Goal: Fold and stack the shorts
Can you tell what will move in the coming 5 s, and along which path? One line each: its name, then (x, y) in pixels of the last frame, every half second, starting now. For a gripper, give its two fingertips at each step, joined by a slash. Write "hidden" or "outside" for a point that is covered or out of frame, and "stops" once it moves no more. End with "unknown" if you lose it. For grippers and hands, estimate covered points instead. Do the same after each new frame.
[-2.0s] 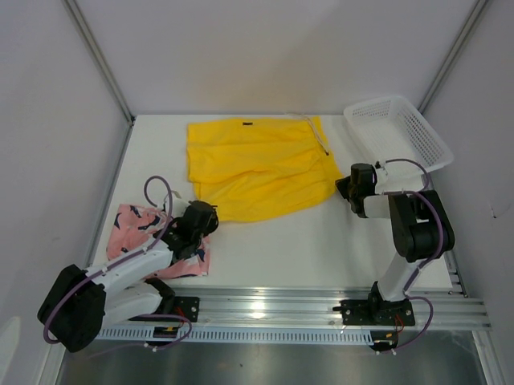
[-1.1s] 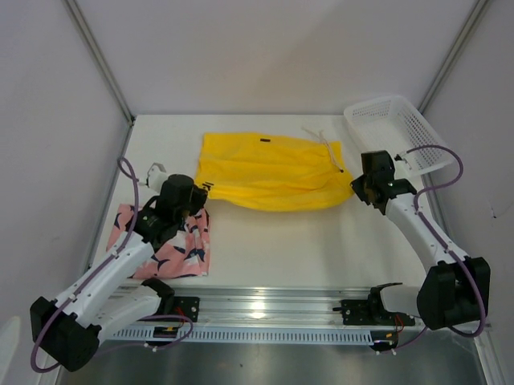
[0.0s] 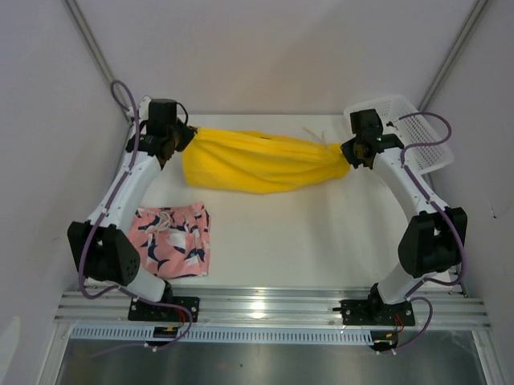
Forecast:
yellow shorts: (260, 160) (255, 152) (252, 149) (248, 171) (254, 172) (256, 165) (258, 165) (259, 167) (256, 167) (251, 166) (242, 167)
robot's left gripper: (191, 134)/(191, 134) (191, 113)/(191, 113) (186, 124)/(186, 124) (177, 143)/(177, 143) (190, 127)/(190, 127) (201, 115)/(201, 115) (187, 129)/(202, 112) (175, 123)/(194, 105) (229, 148)/(253, 143) (256, 152)/(278, 151) (268, 154)/(291, 156)
robot's right gripper: (348, 155)/(348, 155) (344, 141)/(344, 141) (347, 154)/(347, 154) (356, 175)/(356, 175) (354, 181)/(354, 181) (350, 166)/(350, 166) (338, 148)/(348, 167) (348, 144)/(365, 162) (335, 173)/(348, 186) (328, 180)/(328, 180) (309, 203)/(309, 203)

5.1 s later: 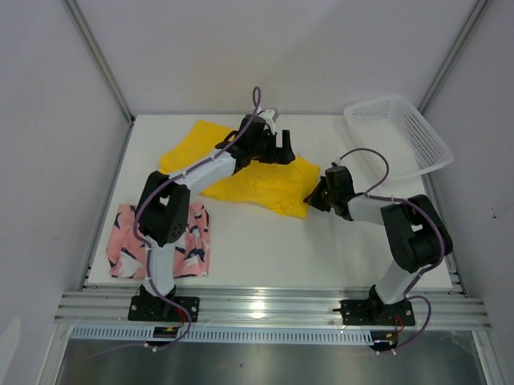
yellow shorts: (240, 168) (237, 168) (235, 168) (235, 168) (235, 168) (235, 168) (235, 168) (235, 167) (234, 166) (231, 166) (226, 164)
robot's left gripper: (272, 156)/(294, 158) (268, 177)/(289, 180) (272, 184)/(285, 187) (271, 193)/(280, 196) (270, 193)/(280, 195) (268, 186)/(282, 189) (280, 180)/(297, 187) (288, 181)/(306, 190) (291, 180)/(309, 189) (289, 187)/(305, 197) (281, 193)/(293, 199)
robot's right gripper: (306, 201)/(306, 201) (307, 195)/(323, 205) (306, 193)/(319, 204) (307, 190)/(317, 200) (307, 181)/(315, 193) (312, 183)/(315, 191) (318, 186)/(319, 189) (316, 189)/(319, 193) (312, 187)/(317, 191) (309, 186)/(312, 187) (306, 186)/(306, 186)

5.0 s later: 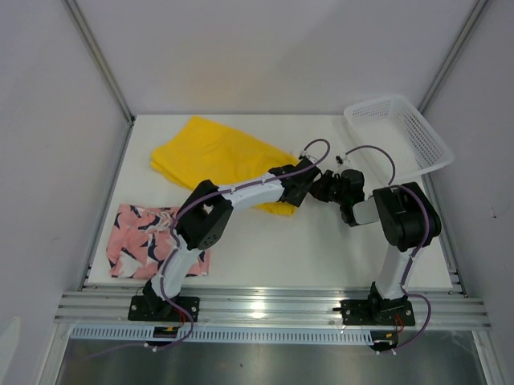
robot's left gripper: (281, 193)/(293, 199) (272, 195)/(283, 201) (269, 196)/(278, 201) (270, 196)/(277, 200) (270, 198)/(276, 201) (268, 201)/(273, 204) (265, 207)/(269, 208) (262, 210)/(272, 216) (260, 185)/(284, 192) (261, 155)/(283, 157) (268, 178)/(288, 182)
robot's right gripper: (307, 186)/(307, 186) (302, 187)/(305, 188) (297, 195)/(301, 196) (291, 196)/(296, 196) (288, 192)/(292, 192) (291, 192)/(291, 192) (296, 189)/(296, 189) (298, 186)/(298, 186) (301, 177)/(310, 186) (292, 183)/(298, 195) (285, 191)/(296, 205)

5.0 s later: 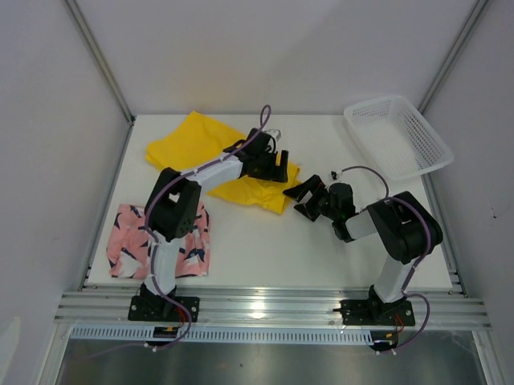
yellow shorts: (222, 162) (222, 162) (223, 161) (223, 161) (230, 164) (266, 166) (281, 170) (284, 174) (293, 170) (294, 168) (289, 170)
robot's left gripper: (267, 178)/(287, 181) (271, 183)/(290, 186) (271, 181)/(290, 182) (274, 181)/(292, 182) (275, 184)/(293, 184) (253, 158)/(272, 155) (273, 185)/(284, 184) (279, 168)/(289, 166) (293, 176)/(302, 174) (293, 177)/(304, 175) (304, 185)/(317, 184)
robot's right gripper: (285, 191)/(295, 205) (278, 191)/(289, 206) (275, 187)/(286, 203) (279, 188)/(283, 196) (286, 193)/(287, 195) (330, 191)/(332, 193) (340, 189)/(343, 190) (341, 192)/(344, 194) (347, 187)/(350, 189) (351, 180)/(354, 182) (327, 157)/(329, 158)

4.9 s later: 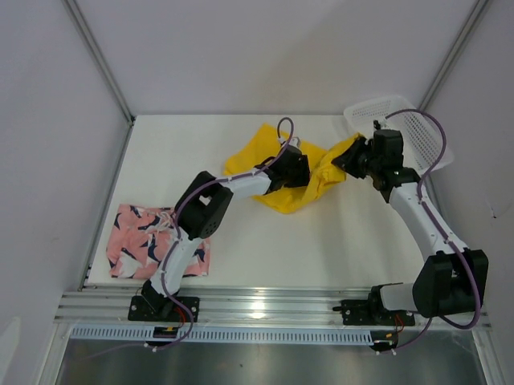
yellow shorts: (289, 168) (290, 173) (282, 174) (279, 175) (277, 178) (277, 184) (277, 188) (278, 188) (279, 188) stops
robot's left gripper: (300, 183)/(313, 182) (288, 176)/(306, 172) (231, 157)/(250, 151) (218, 181)/(237, 176) (227, 191)/(243, 188) (233, 201)/(249, 197) (234, 203)/(250, 200) (238, 205)/(253, 201) stops
robot's right gripper: (334, 162)/(336, 163) (331, 162)/(333, 164) (330, 166)/(333, 167) (327, 166)/(330, 167) (313, 156)/(316, 156) (280, 165)/(283, 164) (270, 180)/(272, 179) (270, 179)/(273, 178) (276, 179)/(278, 178) (283, 171)/(286, 170) (277, 174)/(280, 174)

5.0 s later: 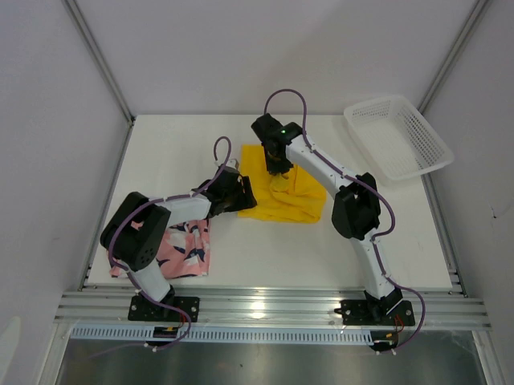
yellow shorts: (282, 186) (280, 190) (278, 189) (277, 188) (277, 188) (276, 188) (275, 189) (273, 190) stops
robot's left gripper: (240, 206)/(256, 203) (239, 210)/(255, 207) (230, 209)/(248, 206) (228, 185)/(244, 179) (233, 181)/(249, 175) (239, 178)/(250, 172) (233, 189)/(244, 182) (242, 179)/(243, 179) (242, 178)/(244, 177) (222, 167)/(239, 157) (233, 160)/(248, 153)
robot's right gripper: (277, 174)/(280, 174) (263, 185)/(279, 185) (254, 161)/(262, 163) (269, 179)/(269, 179) (268, 186)/(268, 186) (271, 182)/(271, 182) (265, 185)/(265, 185) (256, 183)/(256, 183) (247, 183)/(247, 183) (247, 186)/(247, 186) (251, 173)/(252, 173)

